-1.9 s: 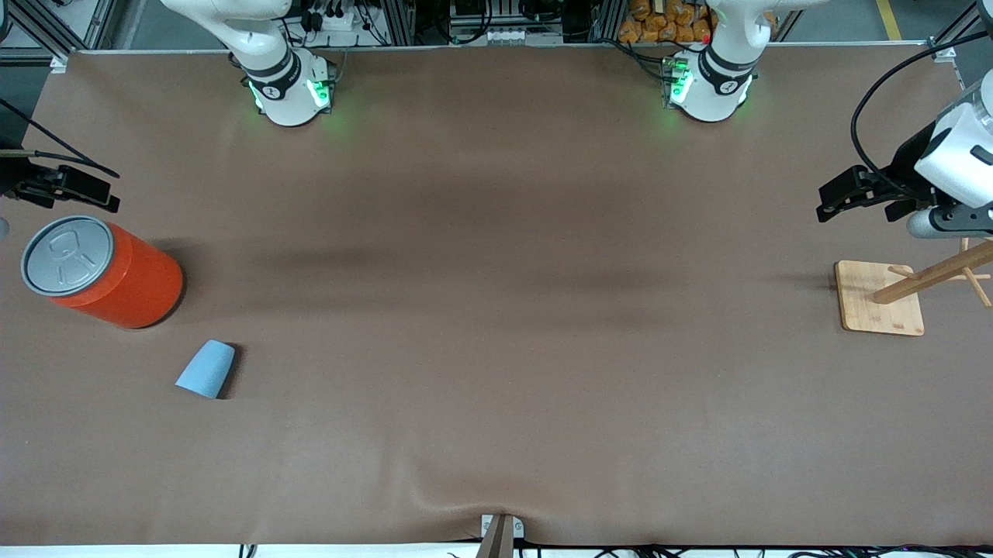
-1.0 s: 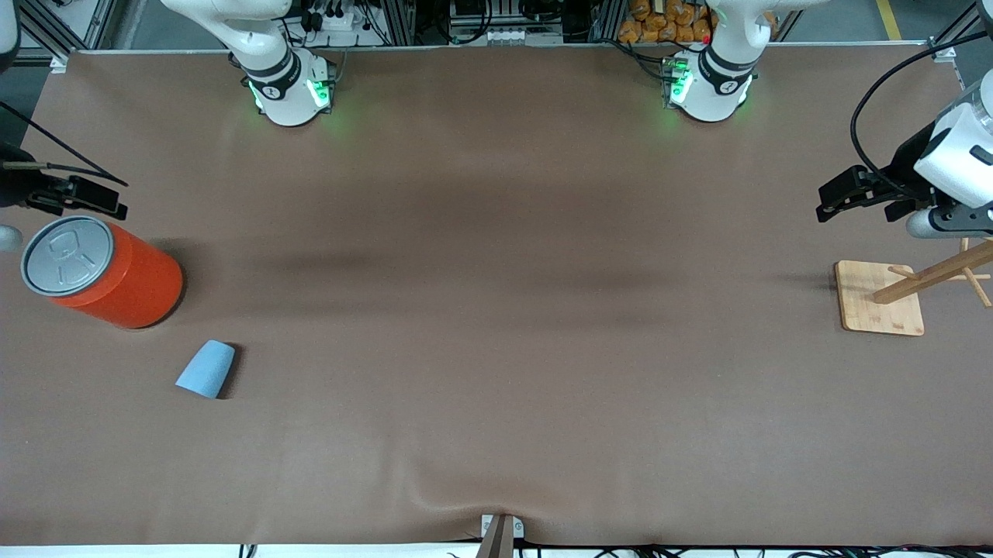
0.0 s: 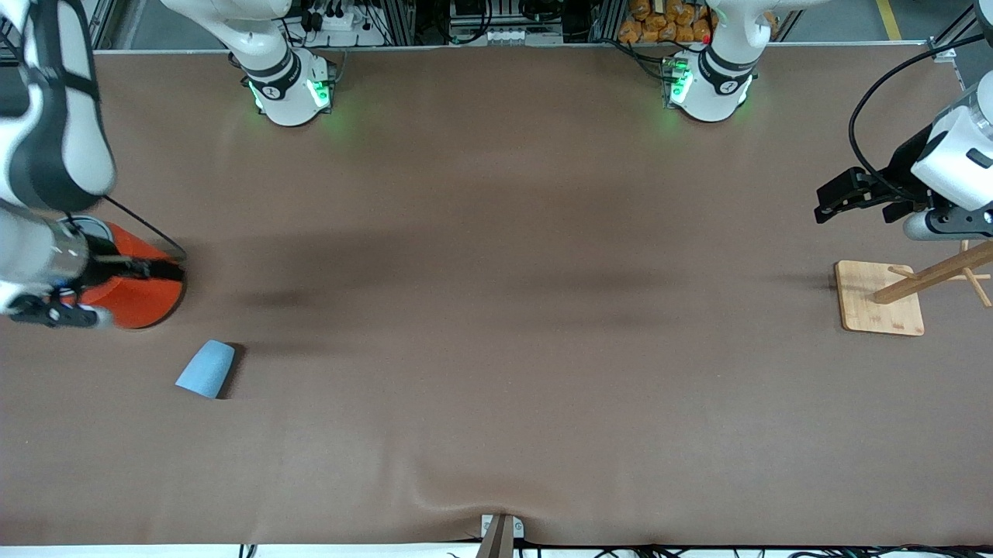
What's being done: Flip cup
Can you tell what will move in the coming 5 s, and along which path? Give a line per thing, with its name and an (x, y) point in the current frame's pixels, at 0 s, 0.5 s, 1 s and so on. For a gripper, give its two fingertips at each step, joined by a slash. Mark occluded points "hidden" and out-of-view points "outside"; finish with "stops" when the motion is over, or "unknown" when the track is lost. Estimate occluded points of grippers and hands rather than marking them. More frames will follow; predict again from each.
light blue cup: (206, 369) (206, 369) (206, 369) (205, 373) (206, 376) (257, 365) (342, 346) (426, 323) (476, 309) (493, 310) (496, 312)
robot's left gripper: (819, 218)/(882, 217) (819, 219)/(882, 218) (819, 219)/(882, 218) (819, 219)/(882, 218) (819, 219)/(882, 218) (819, 219)/(882, 218) (819, 219)/(881, 218) (816, 220)/(878, 219) (813, 219)/(874, 218) (804, 225)/(865, 224) (749, 231)/(801, 235)
robot's right gripper: (131, 272)/(180, 276) (163, 321)/(206, 322) (178, 355)/(219, 356) (188, 367)/(226, 368) (185, 374)/(219, 366) (211, 370)/(243, 350) (309, 362)/(330, 330) (409, 341)/(414, 306) (480, 319)/(476, 288) stops

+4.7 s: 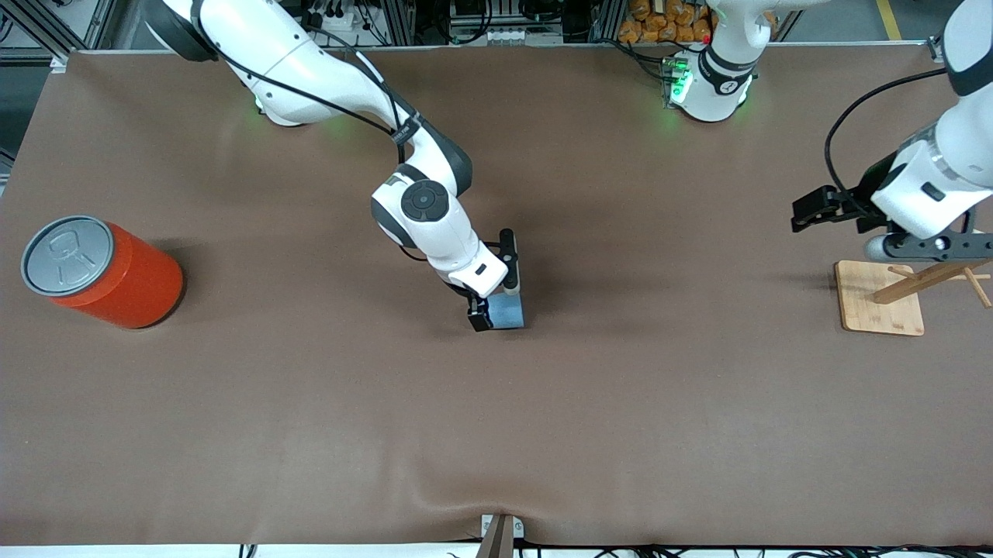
robot's left gripper: (795, 227)/(855, 227) (718, 242)/(763, 246) (655, 281)/(686, 282) (584, 303)/(606, 301) (554, 316)/(570, 314) (523, 320)/(540, 317) (514, 319)/(529, 314) (499, 311)/(514, 305) (498, 312)/(503, 310) stops
robot's right gripper: (489, 325)/(486, 287) (460, 327)/(464, 284) (351, 339)/(374, 292) (211, 293)/(262, 258) (79, 245)/(146, 223) (47, 217)/(109, 205) (49, 204)/(109, 207) (58, 198)/(116, 208) (42, 194)/(102, 205) stops

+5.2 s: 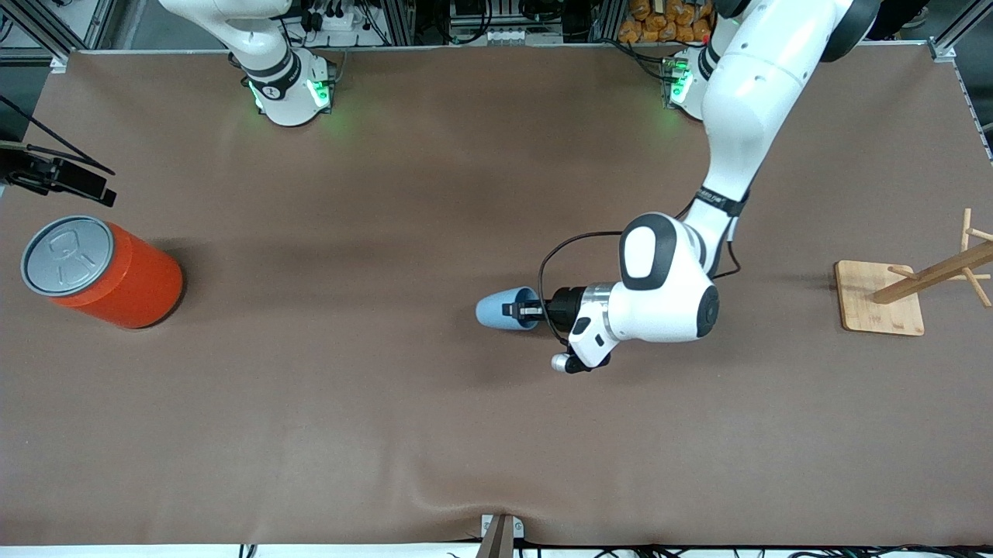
light blue cup: (507, 308) (576, 311) (656, 315) (701, 315) (721, 311) (726, 308) stops
robot's left gripper: (502, 309)/(504, 309) (563, 308)/(566, 309) (653, 304)/(655, 304) (693, 312)/(695, 312) (705, 306)/(707, 306) (704, 305)/(724, 304) (693, 309)/(738, 307) (703, 308)/(752, 306) (720, 310)/(772, 308) (741, 285)/(799, 283) (811, 183)/(878, 182)
robot's right gripper: (52, 190)/(112, 200) (73, 202)/(132, 210) (75, 208)/(135, 215) (73, 211)/(132, 219) (70, 213)/(130, 222) (71, 210)/(130, 219) (67, 208)/(125, 218) stops

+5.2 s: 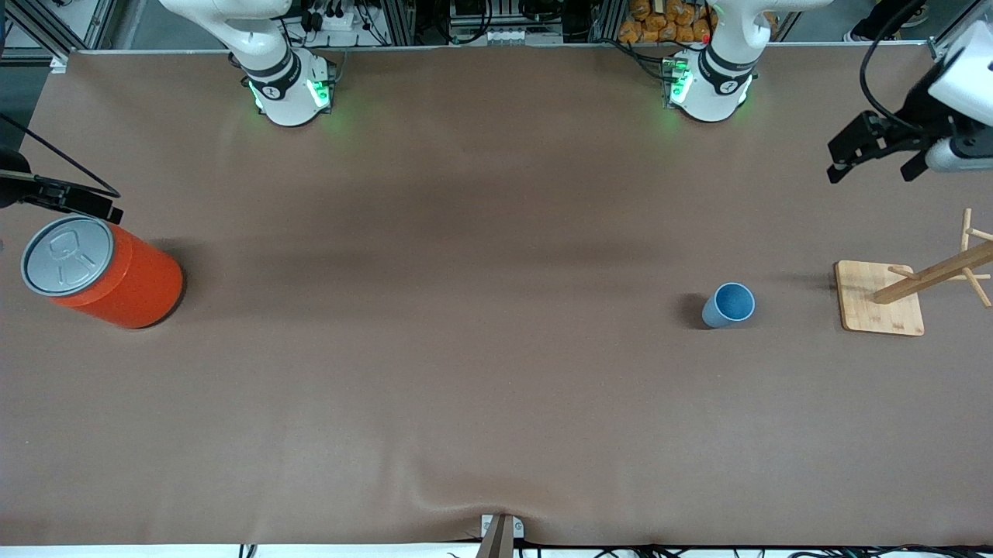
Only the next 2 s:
robot's left gripper: (832, 179)/(899, 177) (835, 213)/(901, 210) (849, 212)/(917, 211) stops

